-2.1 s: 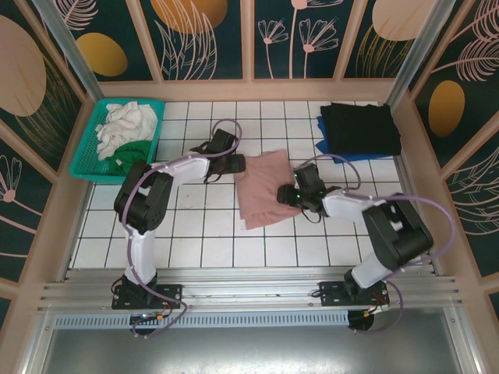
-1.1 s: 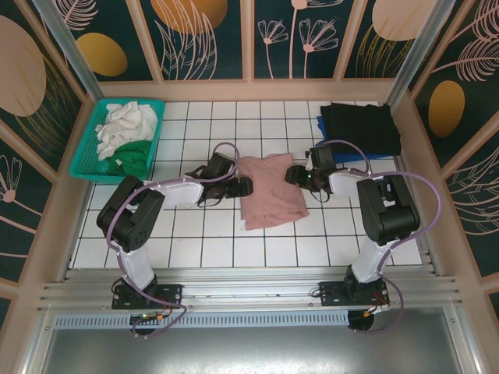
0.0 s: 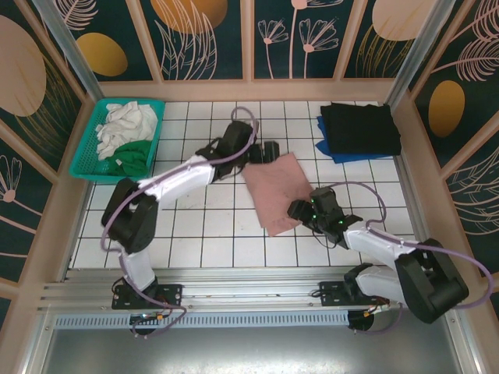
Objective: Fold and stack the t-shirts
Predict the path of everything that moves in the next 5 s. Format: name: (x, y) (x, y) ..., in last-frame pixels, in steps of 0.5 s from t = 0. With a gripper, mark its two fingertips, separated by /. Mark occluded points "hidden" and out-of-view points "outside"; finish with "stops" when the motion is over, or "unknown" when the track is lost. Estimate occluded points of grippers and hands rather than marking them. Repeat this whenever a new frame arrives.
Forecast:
pink t-shirt: (279, 192) (270, 179) (269, 182) (263, 180) (259, 178) (258, 178) (250, 181) (284, 160) (319, 139) (349, 123) (361, 125)
robot's left gripper: (252, 151)/(274, 150) (240, 178)/(256, 178) (242, 195)/(264, 193) (237, 152)/(258, 150) (232, 176)/(253, 174) (233, 178)/(251, 175) (235, 177)/(252, 174) (228, 172)/(248, 168) (224, 171)/(244, 167) (221, 174)/(241, 170) (220, 177)/(240, 173)
robot's right gripper: (292, 209)/(306, 217) (277, 168)/(289, 174) (276, 142)/(293, 148) (278, 191)/(292, 200) (279, 155)/(293, 163) (277, 169)/(291, 176) (264, 174)/(273, 179) (290, 148)/(291, 148) (337, 114)/(338, 114) (369, 112)/(370, 112) (385, 113)/(391, 115)

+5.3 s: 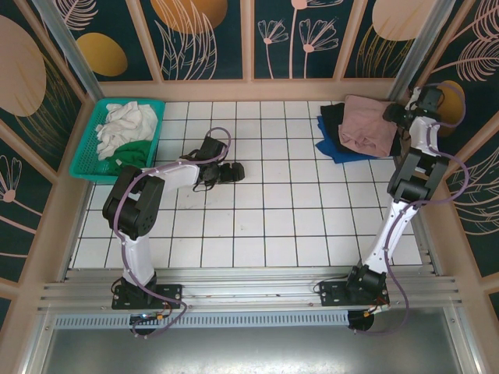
robot's left gripper: (219, 178)/(239, 175) (218, 180)/(238, 176) (218, 181)/(238, 177) (218, 181)/(238, 178) (218, 181)/(238, 178) (218, 181)/(238, 178) (213, 176)/(236, 172) (181, 155)/(208, 151) (130, 181)/(158, 174) (138, 172)/(165, 168) (131, 173)/(159, 167)
robot's right gripper: (389, 114)/(404, 121) (382, 105)/(402, 114) (340, 117)/(357, 119) (345, 131)/(345, 131) (347, 135)/(347, 135) (334, 144)/(343, 144) (342, 130)/(361, 136) (346, 129)/(371, 138) (330, 177)/(358, 181) (346, 168)/(373, 176) (344, 167)/(371, 174)

